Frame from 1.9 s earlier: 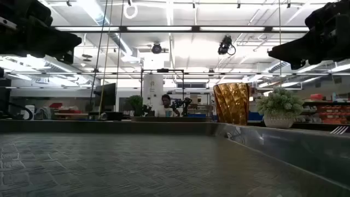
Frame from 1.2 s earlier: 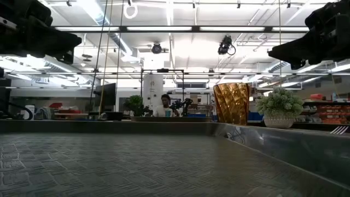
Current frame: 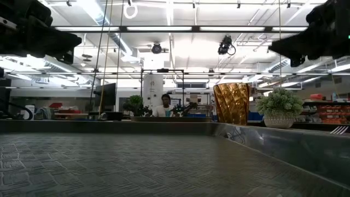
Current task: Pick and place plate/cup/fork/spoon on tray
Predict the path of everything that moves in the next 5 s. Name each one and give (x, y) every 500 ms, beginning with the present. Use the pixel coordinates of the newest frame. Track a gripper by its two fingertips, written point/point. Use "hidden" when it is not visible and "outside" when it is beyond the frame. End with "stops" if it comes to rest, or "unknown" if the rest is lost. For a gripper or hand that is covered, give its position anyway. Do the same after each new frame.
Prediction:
amber plastic cup: (232, 106) (232, 106) (232, 106) (232, 106) (232, 106) (232, 106) (232, 106) (231, 106) (231, 107) (223, 90) (210, 87)
right gripper: (269, 46)/(269, 49) (277, 7)/(272, 16) (264, 29)/(260, 34) (250, 52)/(248, 52) (237, 67)/(240, 66) (224, 75)/(229, 74) (226, 80)/(232, 79) (232, 86)/(236, 85) (236, 92)/(239, 91) (225, 70)/(228, 68) (217, 59)/(220, 58)

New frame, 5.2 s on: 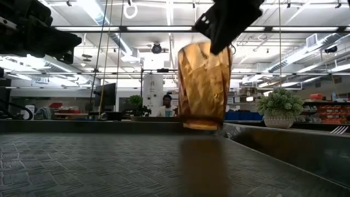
amber plastic cup: (205, 85) (193, 97) stops
dark round plate: (171, 120) (171, 120) (171, 120) (171, 120) (171, 120) (171, 120) (176, 118) (185, 109) (188, 92) (171, 51) (159, 20)
right gripper: (214, 54)/(217, 54) (197, 68)/(206, 66) (202, 22)/(205, 21) (222, 80)/(220, 79) (216, 103)/(213, 101) (207, 119)/(203, 111) (205, 119)/(202, 114) (209, 110)/(207, 106) (212, 90)/(210, 86) (204, 43)/(202, 39) outside

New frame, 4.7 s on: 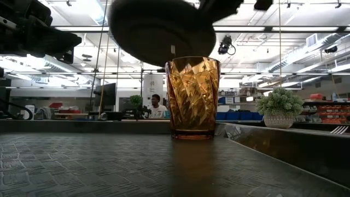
dark round plate: (162, 31) (156, 13) (134, 2) (98, 1) hidden hidden (114, 52) (115, 53) (117, 53) (124, 59) (135, 116)
right gripper: (200, 23)/(198, 18) outside outside outside outside outside outside outside outside (229, 14)/(231, 4) (244, 51)/(273, 39)

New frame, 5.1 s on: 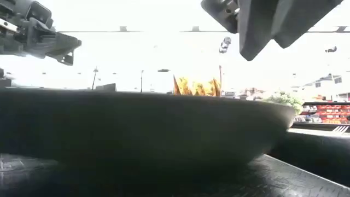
dark round plate: (137, 129) (119, 132) (123, 131) stops
metal fork: (317, 132) (317, 132) (317, 132) (317, 132) (317, 132) (317, 132) (317, 132) (319, 132) (301, 110) (259, 74) (230, 51)
left gripper: (82, 41)/(82, 44) (82, 41)/(82, 44) (82, 41)/(82, 44) (82, 41)/(82, 44) (82, 41)/(82, 44) (79, 30)/(82, 35) (79, 25)/(83, 31) (80, 24)/(83, 30) (86, 23)/(89, 29) (98, 35)/(101, 47) (121, 32)/(122, 46)
right gripper: (248, 60)/(283, 47) (273, 78)/(296, 74) (287, 99)/(303, 97) (297, 117)/(309, 118) (296, 123)/(309, 125) (296, 124)/(308, 125) (310, 130)/(322, 132) (315, 132)/(321, 133) (302, 111)/(306, 112) (267, 77)/(270, 77) (238, 58)/(241, 58)

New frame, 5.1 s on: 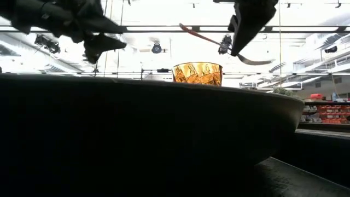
metal fork: (225, 48) (227, 38) (218, 35) (208, 32) (196, 29) (177, 29) (173, 30) (171, 30) (165, 33) (127, 37) (89, 41)
left gripper: (126, 30)/(126, 45) (157, 16)/(157, 36) (163, 15)/(161, 34) (169, 14)/(165, 32) (173, 16)/(167, 33) (168, 28)/(162, 42) (167, 31)/(164, 39) (166, 34)/(164, 37) (157, 37)/(155, 40) (119, 40)/(116, 44) (80, 43)/(78, 48)
right gripper: (232, 55)/(235, 55) (236, 48)/(239, 48) (227, 43)/(230, 43) (219, 39)/(221, 39) (207, 35)/(209, 35) (189, 33)/(191, 33) (184, 34)/(186, 34) (182, 28)/(185, 33) (185, 22)/(189, 34) (206, 23)/(209, 34) (227, 24)/(229, 33)

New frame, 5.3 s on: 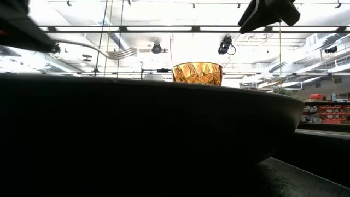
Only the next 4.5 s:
left gripper: (57, 45)/(55, 50) outside outside outside outside outside outside (5, 120)/(1, 120) (50, 112)/(54, 113) (56, 115)/(72, 115)
right gripper: (240, 25)/(241, 33) (238, 19)/(241, 27) (237, 14)/(240, 21) (236, 11)/(240, 18) (235, 10)/(240, 18) (235, 10)/(240, 17) (235, 10)/(240, 16) (234, 9)/(239, 15) (231, 5)/(236, 11) (228, 2)/(234, 8)

